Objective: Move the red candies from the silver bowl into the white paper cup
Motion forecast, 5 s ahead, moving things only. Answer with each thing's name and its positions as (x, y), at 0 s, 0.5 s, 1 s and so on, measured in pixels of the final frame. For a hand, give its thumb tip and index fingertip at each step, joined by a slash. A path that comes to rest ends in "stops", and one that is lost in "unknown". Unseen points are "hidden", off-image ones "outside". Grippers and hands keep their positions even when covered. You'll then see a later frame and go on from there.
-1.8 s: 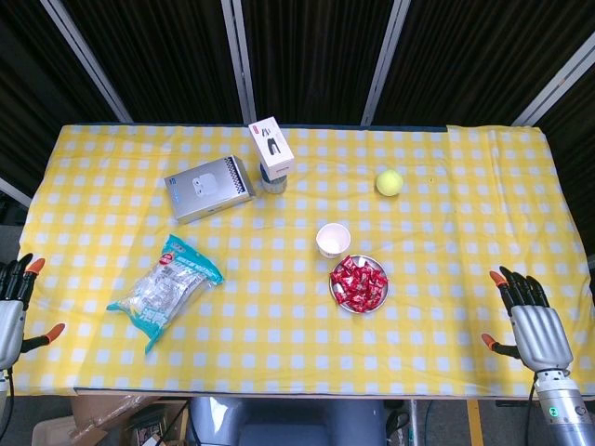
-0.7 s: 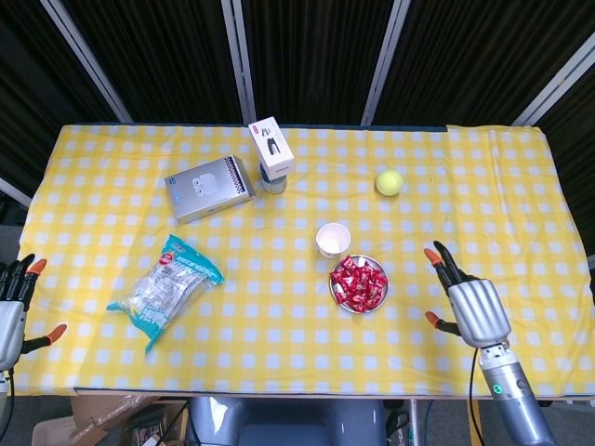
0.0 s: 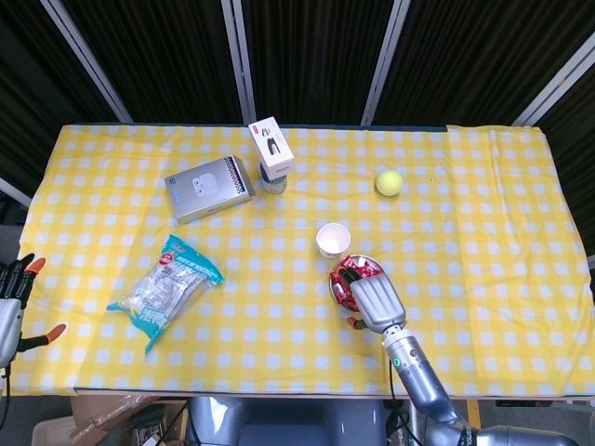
red wrapped candy: (348, 265) (348, 265) (348, 265) (348, 265) (354, 286) (348, 276) (338, 257) (332, 242) stops
red wrapped candy: (358, 305) (358, 305) (359, 306) (360, 307) (352, 331) (360, 338) stops
right robot hand: (348, 319)/(339, 272) (352, 314)/(344, 268) (358, 309)/(352, 264) (360, 305)/(357, 266) (359, 295)/(355, 275) (351, 278)/(348, 263) (341, 260)/(338, 245) (334, 245)/(333, 230) (333, 243)/(332, 229) (334, 243)/(333, 227) (336, 242)/(334, 222)

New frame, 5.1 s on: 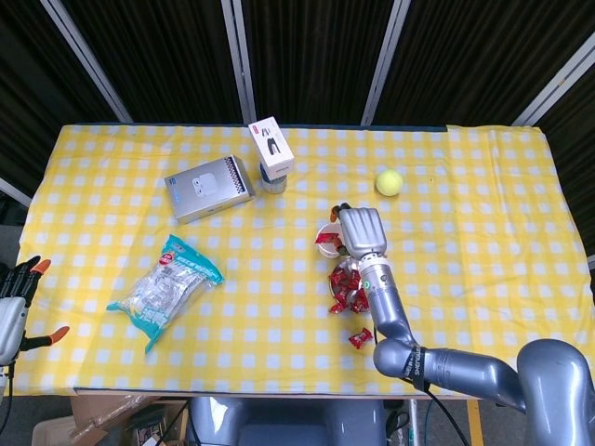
red wrapped candy: (337, 308) (337, 308) (337, 308) (337, 308) (337, 308) (337, 308) (335, 308) (328, 289) (335, 249) (332, 233) (333, 245)
right robot hand: (336, 240)/(333, 219) (338, 239)/(334, 210) (350, 261)/(341, 227) (355, 300)/(347, 269) (351, 322)/(343, 295) (341, 318)/(334, 296) (335, 314)/(331, 298) (327, 293)/(325, 278) (334, 253)/(334, 238) (332, 239)/(329, 220) (340, 247)/(335, 216)

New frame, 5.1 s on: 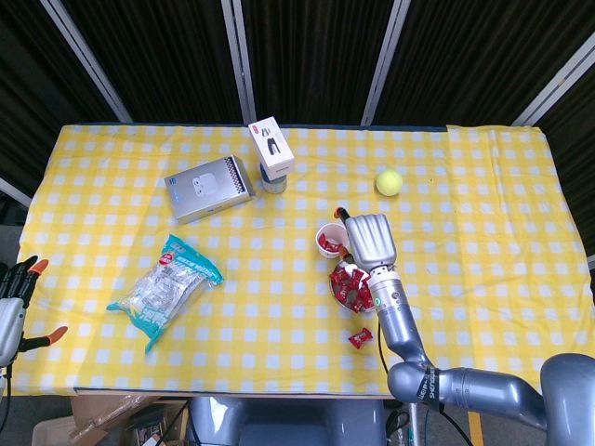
red wrapped candy: (360, 338) (360, 338) (360, 338) (360, 338) (360, 338) (359, 332) (357, 295) (346, 250) (336, 237) (331, 238) (328, 238)
right robot hand: (341, 248)/(336, 216) (342, 258)/(336, 224) (371, 339)/(358, 312) (370, 350)/(359, 324) (368, 346)/(359, 326) (365, 336)/(360, 323) (363, 300)/(358, 287) (351, 254)/(348, 240) (342, 242)/(340, 226) (345, 246)/(341, 222) (362, 269)/(356, 241)

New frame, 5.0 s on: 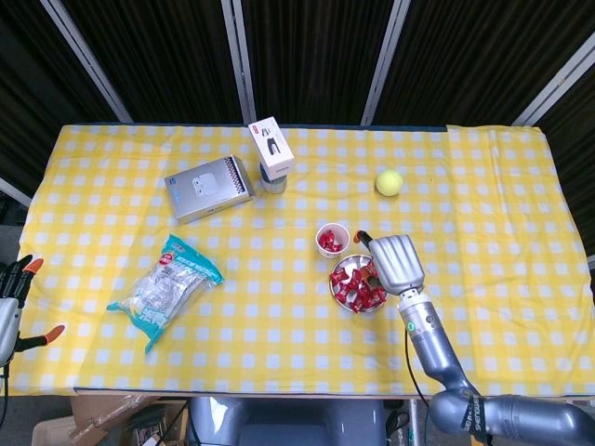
red wrapped candy: (372, 269) (372, 269) (371, 269) (367, 269) (360, 276) (355, 269) (346, 247) (338, 239) (337, 242) stops
right robot hand: (362, 269)/(356, 241) (378, 308)/(374, 273) (369, 306)/(363, 274) (367, 299)/(365, 276) (363, 292)/(362, 276) (360, 277)/(359, 263) (352, 253)/(352, 239) (345, 240)/(344, 228) (345, 242)/(341, 229) (348, 281)/(350, 254) (370, 301)/(366, 266)

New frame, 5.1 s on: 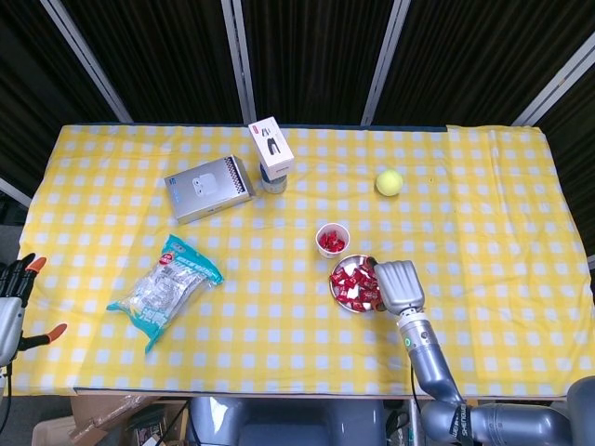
red wrapped candy: (366, 282) (366, 282) (366, 282) (361, 282) (357, 270) (350, 244) (343, 233) (341, 235) (338, 236) stops
right robot hand: (375, 303)/(369, 268) (378, 300)/(374, 266) (374, 299)/(369, 275) (364, 294)/(363, 276) (363, 277)/(360, 261) (356, 253)/(353, 235) (349, 243)/(347, 226) (348, 242)/(344, 225) (349, 245)/(345, 224) (353, 249)/(349, 225) (379, 301)/(370, 266)

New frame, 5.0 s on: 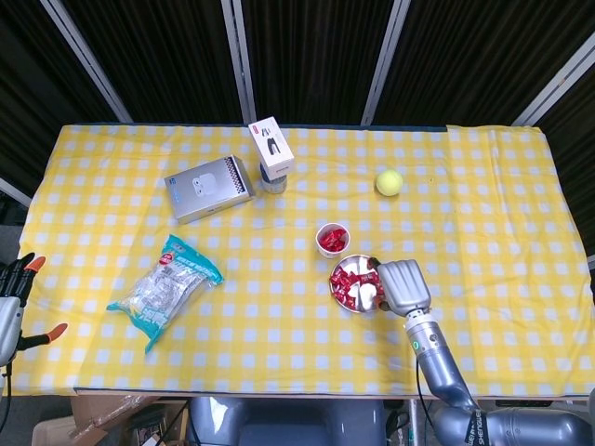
red wrapped candy: (379, 285) (379, 285) (379, 283) (379, 282) (378, 279) (374, 272) (364, 254) (343, 239) (338, 238) stops
right robot hand: (379, 301)/(370, 266) (378, 300)/(373, 272) (379, 294)/(376, 270) (377, 291)/(374, 273) (375, 286)/(373, 272) (371, 278)/(369, 264) (358, 256)/(356, 244) (340, 243)/(336, 230) (333, 244)/(327, 221) (333, 249)/(326, 221) (360, 287)/(353, 259)

